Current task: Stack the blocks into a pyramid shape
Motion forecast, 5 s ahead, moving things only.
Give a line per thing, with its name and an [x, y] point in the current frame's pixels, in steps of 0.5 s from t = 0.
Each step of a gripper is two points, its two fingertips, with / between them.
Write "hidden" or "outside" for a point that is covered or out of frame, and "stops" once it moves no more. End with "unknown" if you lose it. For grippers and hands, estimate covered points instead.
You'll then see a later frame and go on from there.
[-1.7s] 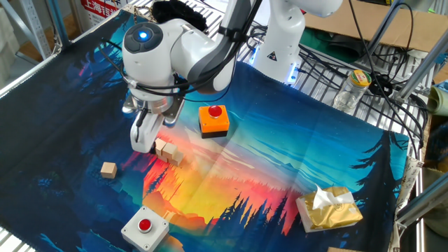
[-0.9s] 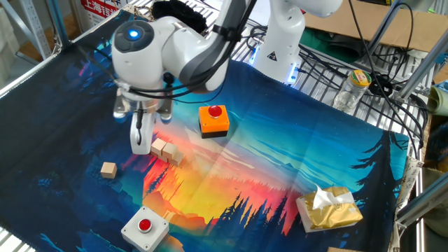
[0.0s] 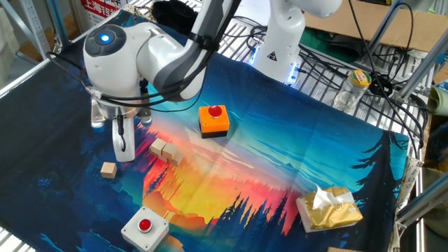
gripper: [130, 132]/[131, 159] [132, 133]/[131, 160] [127, 136]/[124, 163] [113, 140]/[107, 166] [114, 144]/[104, 170] [115, 147]/[104, 173] [115, 152]/[105, 178] [116, 155]/[106, 181] stops

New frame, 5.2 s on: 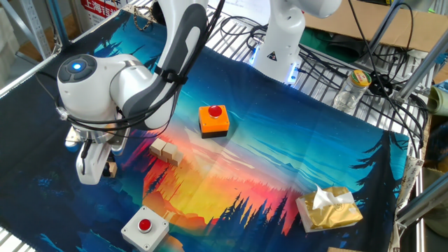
small wooden cube: [109, 169] [109, 169] [117, 161] [130, 148] [145, 140] [155, 134] [158, 134] [160, 134] [162, 135] [164, 137] [164, 140]
gripper: [115, 156]/[106, 183] [114, 161]/[108, 178] [118, 159]/[116, 167] [132, 145]/[132, 152] [148, 133]/[151, 140] [156, 131]/[160, 137] [158, 130]/[163, 136] [158, 129]/[164, 135] [160, 130]/[166, 135] [161, 132]/[168, 137] [162, 136]/[169, 142]

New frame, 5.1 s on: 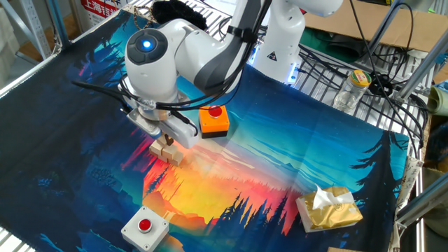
gripper: [162, 137]/[169, 142] [161, 138]/[168, 143] [161, 138]/[168, 143] [161, 138]/[168, 143] [161, 138]/[168, 143] [161, 138]/[168, 143] [161, 139]/[168, 144] [161, 139]/[168, 144] [158, 136]/[171, 146] [153, 127]/[176, 146] [153, 116]/[176, 137]

